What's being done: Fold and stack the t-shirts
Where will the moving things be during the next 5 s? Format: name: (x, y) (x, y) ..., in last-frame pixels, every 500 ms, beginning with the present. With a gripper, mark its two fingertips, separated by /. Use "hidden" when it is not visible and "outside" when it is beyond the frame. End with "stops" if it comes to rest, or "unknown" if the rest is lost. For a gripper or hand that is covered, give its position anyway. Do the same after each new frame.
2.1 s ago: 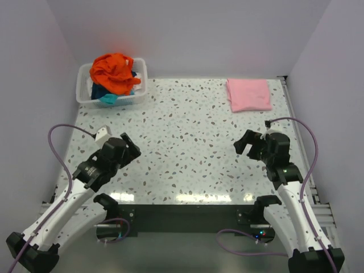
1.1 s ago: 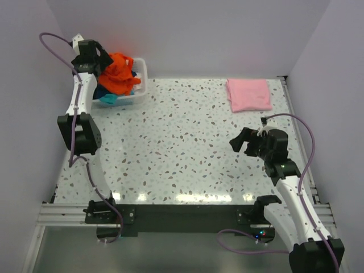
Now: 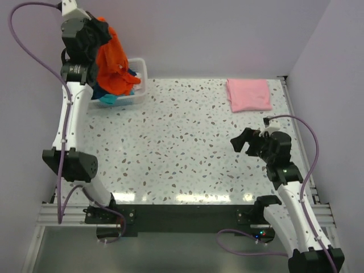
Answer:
orange t-shirt: (113, 63) (175, 109) (165, 177) (165, 177) (167, 172) (179, 147) (183, 136) (183, 136) (182, 136) (180, 135) (178, 135)
robot's left gripper: (106, 23)/(106, 23) (129, 22)/(129, 23) (147, 106)/(147, 106) (126, 140)/(143, 130) (134, 169)/(150, 161) (147, 141)/(164, 134) (145, 137)/(162, 132) (144, 178)/(161, 174) (160, 181)/(160, 181) (139, 161)/(139, 161) (139, 159)/(139, 159)
robot's right gripper: (231, 140)/(248, 142) (234, 138)/(251, 140) (232, 141)/(249, 143) (219, 157)/(234, 157) (189, 186)/(205, 180) (204, 145)/(220, 149) (215, 132)/(232, 137) (234, 142)/(252, 149) (241, 151)/(260, 159) (227, 171)/(245, 177) (224, 179)/(234, 182)

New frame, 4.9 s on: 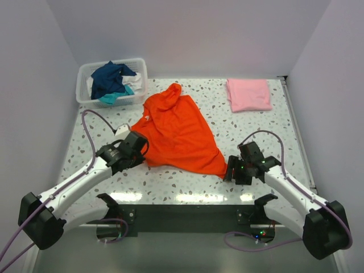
orange t-shirt: (178, 135) (178, 135) (180, 124) (174, 108) (179, 117) (192, 147) (188, 160) (188, 160) (189, 158) (191, 152) (192, 148)
robot's left gripper: (139, 159)/(139, 159) (138, 158)/(138, 158) (133, 126)/(133, 126) (115, 76)/(115, 76) (78, 59)/(78, 59) (128, 59)/(128, 59) (148, 112)/(166, 111) (137, 134)/(156, 131) (137, 143)/(155, 141) (141, 131)/(158, 129) (137, 128)/(156, 124)
robot's right gripper: (223, 180)/(235, 183) (226, 177)/(227, 178) (241, 151)/(241, 151) (267, 94)/(268, 94) (315, 94)/(315, 94) (285, 92)/(286, 92) (243, 117)/(263, 119) (231, 132)/(249, 136) (229, 139)/(247, 142) (233, 130)/(250, 133) (223, 122)/(242, 124)

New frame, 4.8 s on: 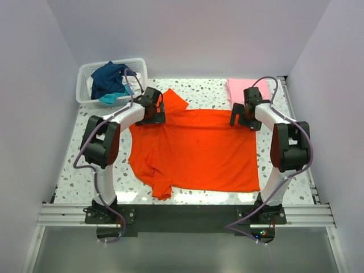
robot's left gripper: (143, 124)/(161, 122) (120, 158)/(138, 149) (116, 171)/(133, 159) (118, 171)/(135, 159) (136, 175)/(154, 168) (151, 179)/(169, 174) (133, 184)/(152, 178) (127, 174)/(145, 165) (144, 168)/(161, 161) (132, 169)/(150, 161) (125, 168)/(142, 159)
robot's right gripper: (232, 126)/(250, 130) (168, 170)/(183, 157) (151, 203)/(159, 189) (158, 192)/(158, 192) (173, 190)/(174, 189) (187, 186)/(187, 186) (182, 192)/(190, 187) (182, 185)/(199, 176) (214, 151)/(234, 153) (222, 153)/(241, 157) (225, 156)/(244, 160)

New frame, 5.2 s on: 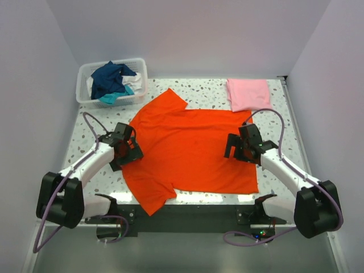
orange t-shirt: (187, 150) (187, 150) (187, 150) (187, 150) (187, 149) (187, 149) (187, 148) (187, 148) (188, 146) (188, 142) (188, 138)
robot's left gripper: (122, 168)/(140, 159) (140, 191)/(161, 188) (144, 208)/(158, 208) (150, 211)/(150, 211) (155, 198)/(155, 198) (154, 191)/(154, 191) (152, 187)/(152, 187) (152, 186)/(152, 186) (152, 177)/(152, 177) (152, 157)/(152, 157) (149, 144)/(149, 144)
robot's right gripper: (225, 155)/(244, 159) (226, 154)/(245, 158) (227, 154)/(245, 158) (228, 157)/(247, 161) (234, 168)/(251, 178) (236, 182)/(252, 195) (238, 186)/(249, 195) (243, 188)/(245, 190) (243, 179)/(243, 179) (241, 165)/(241, 165) (242, 151)/(242, 151)

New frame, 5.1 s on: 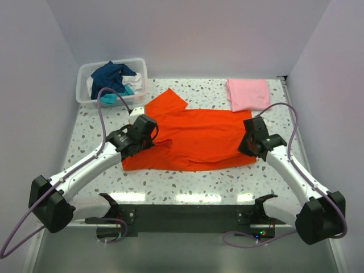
orange t-shirt: (188, 137) (188, 136) (188, 135) (188, 135) (188, 135) (188, 135) (188, 135) (186, 138) (181, 148) (178, 158) (178, 160)
robot's left gripper: (147, 141)/(147, 141) (144, 134)/(144, 134) (141, 134)/(144, 133) (134, 125)/(153, 121) (144, 137)/(161, 133) (146, 115)/(162, 110) (141, 128)/(159, 122) (140, 150)/(157, 143) (134, 168)/(151, 159) (129, 179)/(145, 169) (130, 136)/(148, 127)
robot's right gripper: (242, 150)/(242, 150) (241, 146)/(241, 146) (240, 143)/(243, 144) (231, 130)/(248, 139) (226, 142)/(243, 149) (226, 143)/(244, 149) (224, 144)/(242, 150) (224, 151)/(242, 156) (227, 166)/(244, 172) (229, 175)/(247, 184) (229, 147)/(246, 155)

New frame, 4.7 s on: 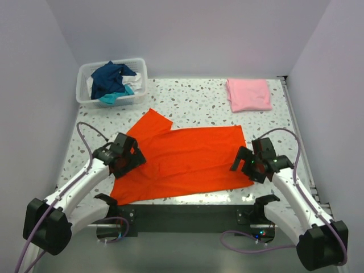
robot's left gripper: (126, 173)/(143, 163) (137, 121)/(155, 113) (144, 113)/(157, 108) (147, 110)/(155, 107) (151, 110)/(151, 110) (149, 113)/(149, 113) (149, 121)/(149, 121) (149, 125)/(149, 125) (148, 128)/(148, 128) (145, 130)/(145, 130) (142, 140)/(142, 140)
robot's right gripper: (230, 169)/(248, 178) (227, 148)/(245, 155) (225, 147)/(243, 154) (225, 147)/(242, 153) (226, 147)/(244, 153) (230, 128)/(248, 134) (229, 121)/(244, 124) (231, 123)/(243, 125) (237, 125)/(243, 126) (241, 128)/(241, 128) (243, 125)/(243, 125)

